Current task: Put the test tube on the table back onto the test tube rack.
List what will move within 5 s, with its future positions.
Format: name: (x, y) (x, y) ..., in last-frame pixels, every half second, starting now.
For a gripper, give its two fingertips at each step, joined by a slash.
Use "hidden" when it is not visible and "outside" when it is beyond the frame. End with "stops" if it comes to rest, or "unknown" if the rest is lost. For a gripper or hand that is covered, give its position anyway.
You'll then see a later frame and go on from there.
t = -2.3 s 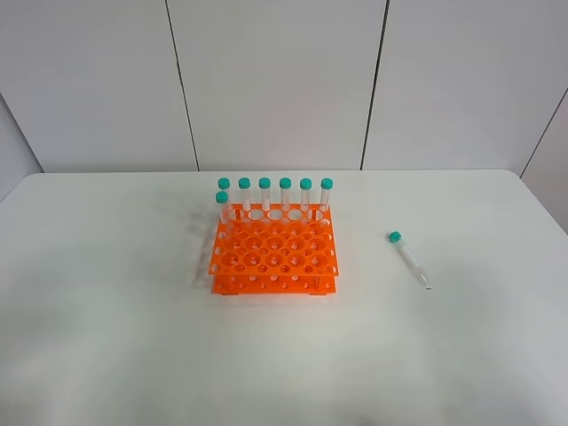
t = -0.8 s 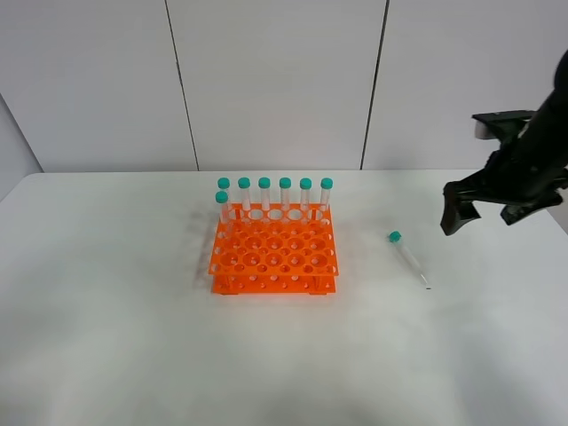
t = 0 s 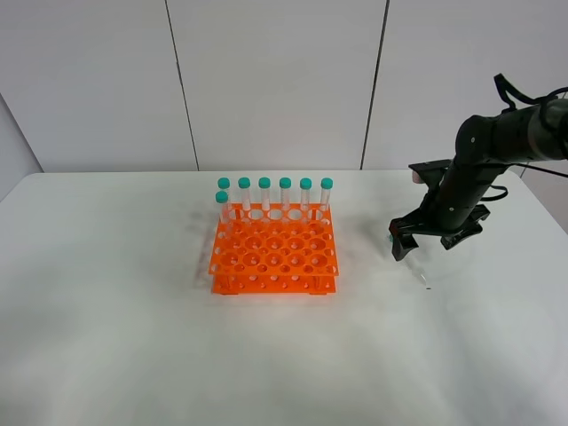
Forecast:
clear test tube with teal cap: (410, 258) (410, 258) (410, 258) (410, 258) (413, 258) (455, 186) (436, 204) (401, 218) (345, 226) (316, 238) (300, 242)
right gripper: (398, 259)/(446, 248) (394, 270)/(443, 261) (393, 274)/(441, 265) (402, 272)/(432, 267) (414, 269)/(423, 265) (455, 203)/(463, 199) (436, 224)/(438, 218) (401, 241)/(399, 232) (348, 251)/(344, 241) (322, 262)/(318, 252) (306, 266)/(303, 256)

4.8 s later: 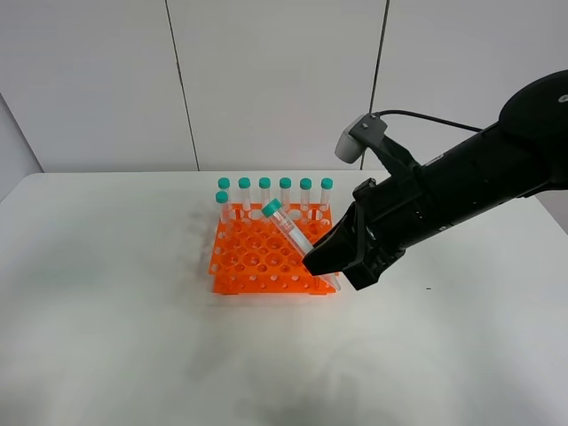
clear test tube with teal cap: (303, 246) (296, 237) (293, 232) (288, 227) (284, 223) (284, 220) (283, 222) (283, 224) stops
left gripper: outside (129, 172)/(104, 193) (234, 167)/(210, 187) (277, 165)/(254, 185) (279, 165)/(256, 185) (278, 166)/(257, 185) (279, 167)/(257, 185) (277, 168)/(259, 185) (276, 170)/(261, 183) stops
right gripper: (310, 269)/(306, 259) (302, 261)/(298, 251) (297, 256)/(293, 246) (291, 251)/(288, 240) (285, 245)/(282, 234) (283, 242)/(280, 231) (282, 244)/(280, 233) (278, 247)/(283, 231) (272, 250)/(287, 229) (266, 252)/(290, 227) (310, 222)/(333, 202)

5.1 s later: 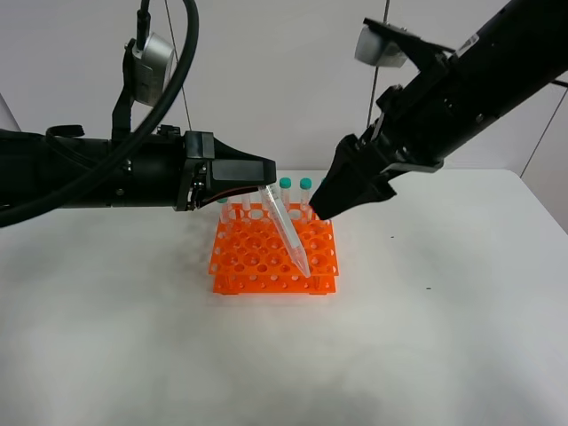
clear test tube with teal cap: (285, 226) (285, 226) (285, 226) (285, 226) (285, 226) (285, 226) (285, 223) (282, 208) (258, 173) (216, 152) (204, 140)
left gripper: (274, 172)/(264, 182) (274, 172)/(264, 182) (274, 172)/(264, 182) (274, 172)/(264, 182) (274, 172)/(264, 182) (274, 171)/(264, 181) (274, 168)/(263, 179) (268, 150)/(257, 163) (242, 110)/(231, 122) (211, 125)/(210, 109) (212, 149)/(214, 109)
right gripper: (319, 216)/(342, 197) (384, 190)/(442, 175) (476, 189)/(543, 183) (474, 205)/(541, 196) (512, 267)/(565, 253) (566, 344)/(566, 328) outside outside outside outside outside

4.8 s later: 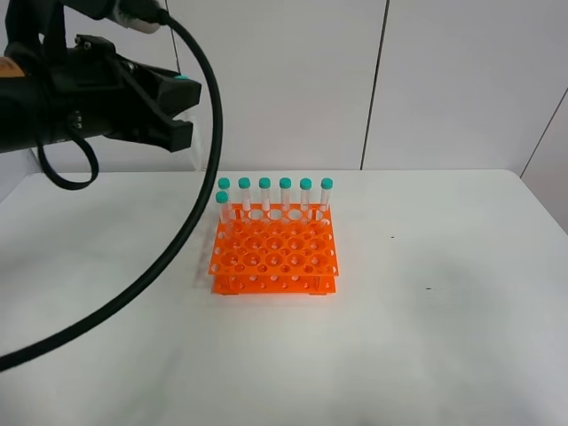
clear test tube with teal cap: (190, 125) (224, 160) (244, 175) (242, 187) (240, 200) (243, 210) (244, 218) (246, 225) stops
left gripper: (190, 135)/(199, 92) (243, 168)/(236, 133) (262, 181)/(255, 148) (260, 187)/(252, 158) (257, 199)/(248, 172) (260, 210)/(250, 183) (261, 216)/(251, 189) (262, 225)/(253, 197) (262, 225)/(253, 197) (265, 212)/(258, 186) (243, 200)/(226, 180)

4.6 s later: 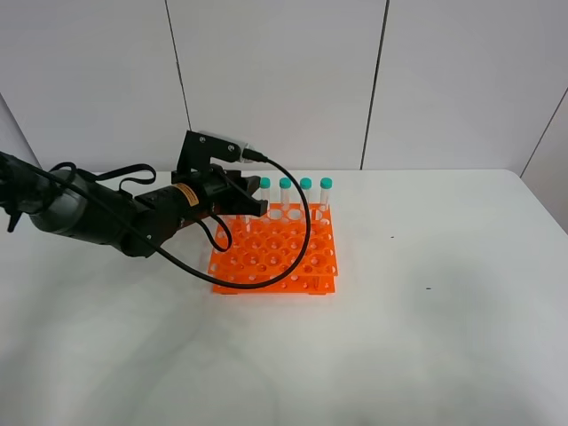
left gripper: (265, 209)/(259, 183) (237, 198)/(218, 179) (209, 188)/(177, 175) (165, 204)/(127, 192) (104, 254)/(67, 234) (44, 303)/(9, 275) outside outside outside outside outside

